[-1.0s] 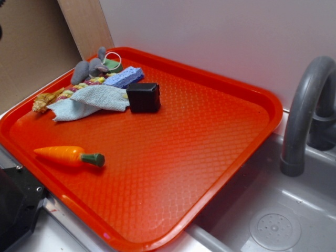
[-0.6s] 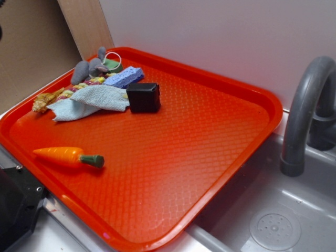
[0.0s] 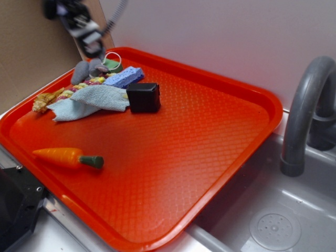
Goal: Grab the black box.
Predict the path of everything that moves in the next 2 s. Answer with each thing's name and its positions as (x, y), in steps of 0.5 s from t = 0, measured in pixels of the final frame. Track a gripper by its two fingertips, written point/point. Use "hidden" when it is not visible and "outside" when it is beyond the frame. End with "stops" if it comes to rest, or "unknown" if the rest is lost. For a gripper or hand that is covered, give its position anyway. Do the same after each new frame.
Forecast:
black box: (143, 98) (143, 98) (142, 99) (130, 87) (95, 48)
robot's right gripper: (84, 30)/(98, 47) (145, 73)/(141, 93) (153, 89)/(149, 112) (153, 91)/(151, 112) (106, 28)/(115, 47)

